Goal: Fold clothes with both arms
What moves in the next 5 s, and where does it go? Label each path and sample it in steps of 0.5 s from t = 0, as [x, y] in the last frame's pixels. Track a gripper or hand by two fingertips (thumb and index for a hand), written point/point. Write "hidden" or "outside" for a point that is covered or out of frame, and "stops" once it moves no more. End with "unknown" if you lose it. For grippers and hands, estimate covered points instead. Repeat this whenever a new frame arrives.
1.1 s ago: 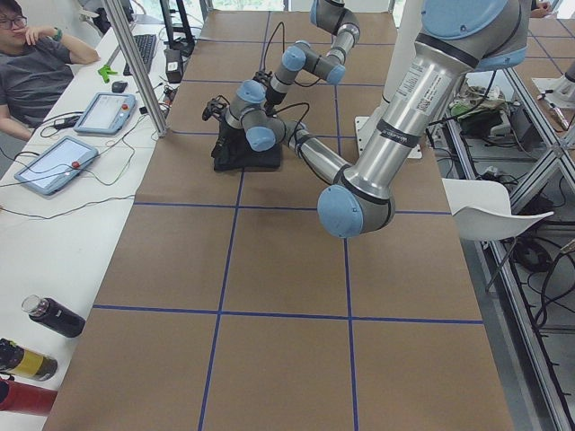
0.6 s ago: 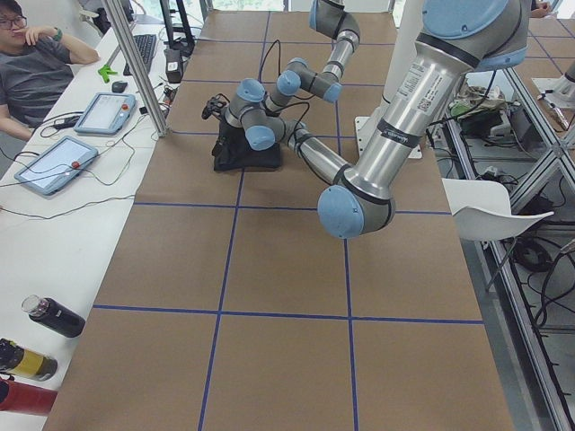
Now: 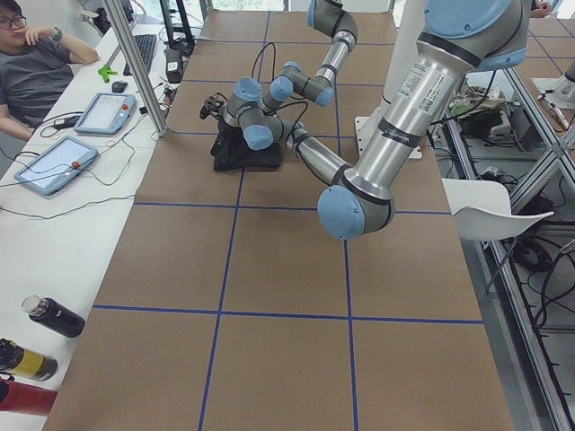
black folded garment: [246, 145] [236, 137] [230, 133] stops
seated person's hand: [26, 35]/[16, 31] [26, 35]/[16, 31] [26, 35]/[16, 31] [26, 35]/[17, 31] [27, 34]/[19, 30] [30, 30]/[24, 28] [29, 28]/[22, 23] [27, 25]/[19, 18] [28, 26]/[20, 20] [30, 27]/[24, 26] [30, 25]/[22, 22]
robot's left gripper: [214, 155]/[223, 139] [213, 153]/[223, 137] [215, 154]/[225, 138] [217, 156]/[227, 139] [218, 153]/[230, 138] [214, 155]/[230, 142] [211, 184]/[227, 168] [211, 217]/[226, 197] [213, 270]/[230, 245] [242, 303]/[255, 274] [244, 309]/[257, 279]
robot's right gripper: [247, 129]/[247, 129] [219, 116]/[219, 116] [209, 109]/[210, 108] [207, 109]/[210, 103] [222, 91]/[227, 79] [245, 58]/[246, 46] [264, 27]/[262, 16] [290, 7]/outside [305, 6]/outside [296, 6]/outside [293, 8]/[293, 0]

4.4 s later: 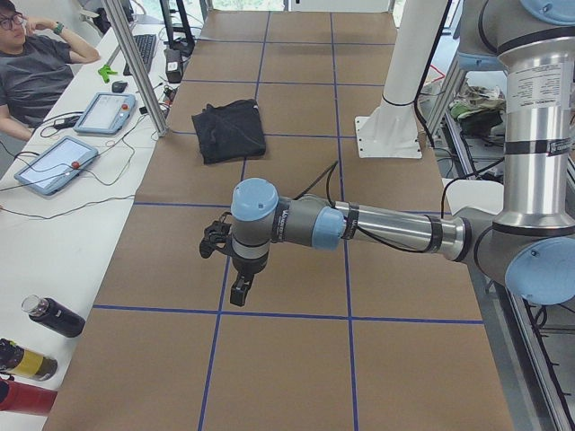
seated person's hand: [30, 28]/[24, 27] [30, 25]/[22, 22] [30, 23]/[20, 18] [31, 22]/[21, 16] [31, 24]/[22, 18] [31, 27]/[24, 23] [30, 28]/[23, 26] stops
robot's left gripper: [241, 302]/[254, 273] [244, 308]/[257, 278] [250, 315]/[262, 285] [255, 320]/[266, 290] [266, 316]/[276, 284] stops

